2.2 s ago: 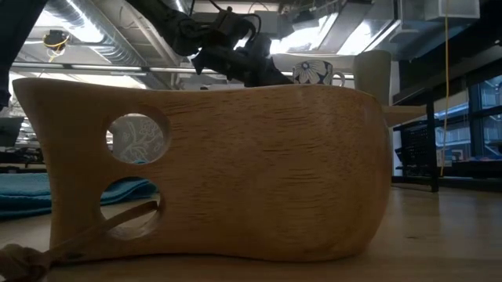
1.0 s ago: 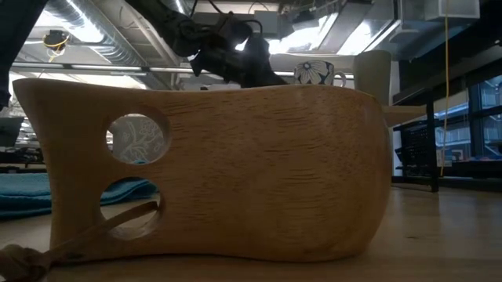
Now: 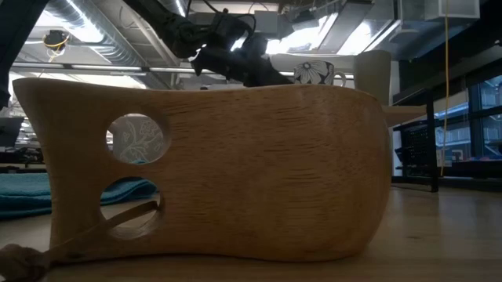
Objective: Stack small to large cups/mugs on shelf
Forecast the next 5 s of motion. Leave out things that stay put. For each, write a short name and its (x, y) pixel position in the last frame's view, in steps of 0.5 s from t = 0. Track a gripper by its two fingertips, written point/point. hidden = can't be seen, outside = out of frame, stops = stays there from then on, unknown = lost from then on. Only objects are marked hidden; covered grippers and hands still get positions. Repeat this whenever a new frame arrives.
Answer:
robot's left gripper: (293, 85)/(293, 85) (296, 78)/(296, 78) (297, 75)/(297, 75) (268, 83)/(268, 83) (205, 88)/(205, 88) (169, 92)/(169, 92) (149, 99)/(149, 98) (149, 98)/(149, 97) (147, 98)/(147, 93) (145, 112)/(147, 106) (147, 126)/(148, 122)

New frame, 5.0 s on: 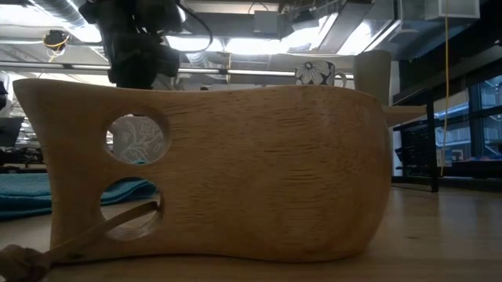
robot's left gripper: (147, 126)/(148, 122) (148, 134)/(148, 131) (143, 143)/(144, 141) (129, 143)/(129, 142) (120, 139)/(121, 139) (121, 137)/(126, 136) (133, 112)/(138, 111) (147, 114)/(147, 112) (137, 133)/(137, 131) (134, 135)/(134, 134) (129, 136)/(129, 136)

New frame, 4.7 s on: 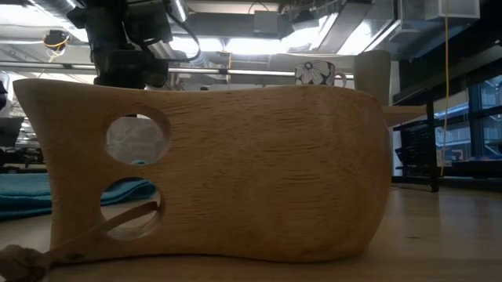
pale pink mug with white pattern: (136, 142) (133, 143) (129, 144) stops
robot's left gripper: (133, 135)/(133, 134) (121, 136)/(122, 136) (103, 129)/(104, 129) (92, 128)/(95, 128) (87, 124)/(93, 123) (100, 103)/(104, 101) (102, 104)/(105, 102) (104, 114)/(106, 112) (109, 125)/(112, 124) (114, 136)/(116, 136) (111, 141)/(113, 141)

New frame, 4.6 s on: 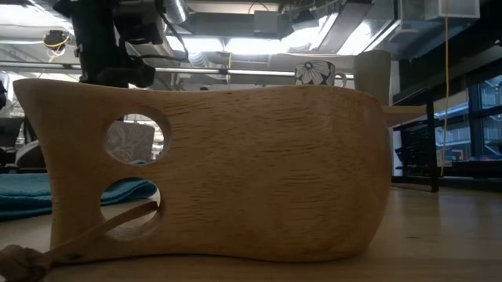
pale pink mug with white pattern: (126, 145) (127, 145) (129, 144) (146, 111) (164, 77) (182, 44) (217, 59) (252, 74) (265, 82) (269, 85) (270, 85)
robot's left gripper: (114, 137)/(116, 137) (111, 141)/(113, 141) (112, 141)/(113, 141) (116, 125)/(116, 125) (135, 82)/(135, 82) (174, 43)/(174, 42) (221, 47)/(222, 47) (245, 72)/(245, 71) (250, 82)/(251, 81) (253, 80)/(257, 78) (248, 77)/(252, 74)

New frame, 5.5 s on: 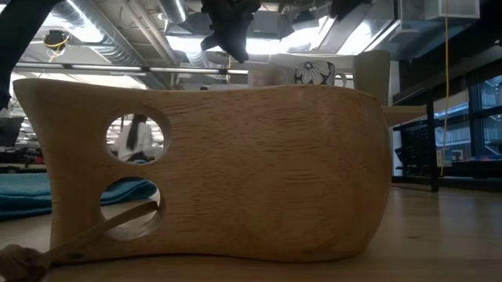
robot's right gripper: (331, 21)/(336, 23) (321, 63)/(325, 64) (317, 61)/(320, 62) (327, 66)/(329, 68) (323, 73)/(325, 75) (322, 72)/(324, 74) (320, 71)/(322, 73) (319, 76)/(321, 79) stops

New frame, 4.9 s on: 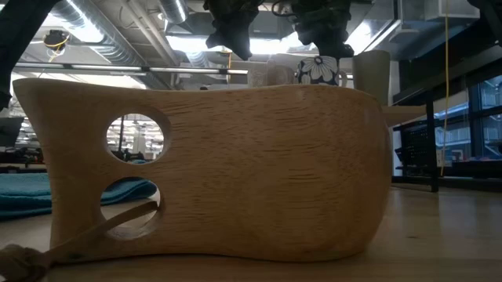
blue and white floral mug: (319, 84) (318, 84) (316, 78) (313, 71) (310, 61) (308, 48) (306, 34) (313, 35) (306, 61) (292, 92) (285, 107)
robot's left gripper: (246, 59)/(249, 56) (246, 59)/(249, 56) (246, 59)/(249, 56) (247, 59)/(250, 56) (248, 57)/(251, 55) (248, 57)/(250, 55) (229, 55)/(230, 52) (220, 20)/(221, 17) (198, 35)/(199, 31) (190, 66)/(191, 62) (191, 68)/(192, 63)
robot's right gripper: (323, 75)/(323, 76) (322, 75)/(323, 76) (323, 73)/(323, 74) (315, 58)/(316, 58) (314, 55)/(314, 56) (311, 43)/(311, 44) (314, 21)/(314, 22) (319, 16)/(320, 18) (312, 45)/(313, 47) (305, 78)/(307, 80) (309, 98)/(311, 99)

